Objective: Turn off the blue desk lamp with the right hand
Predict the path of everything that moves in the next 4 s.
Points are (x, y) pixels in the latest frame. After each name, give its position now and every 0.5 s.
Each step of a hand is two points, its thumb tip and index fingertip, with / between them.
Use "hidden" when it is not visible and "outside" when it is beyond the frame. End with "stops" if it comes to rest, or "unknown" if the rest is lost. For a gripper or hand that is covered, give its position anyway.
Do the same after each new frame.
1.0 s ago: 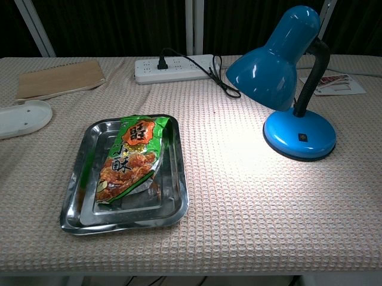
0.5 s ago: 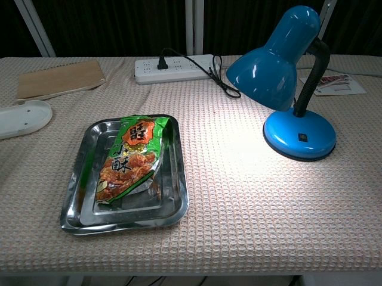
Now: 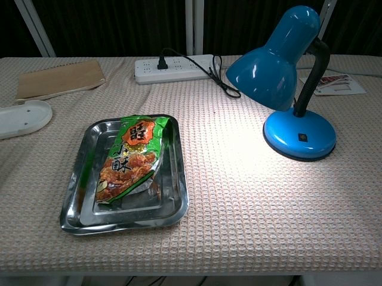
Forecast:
right robot hand: outside outside (368, 155)/(327, 115) (353, 163)/(313, 127) (343, 167)/(303, 134) (340, 170)/(299, 134) (334, 171)/(297, 135) (338, 167)/(298, 133) outside

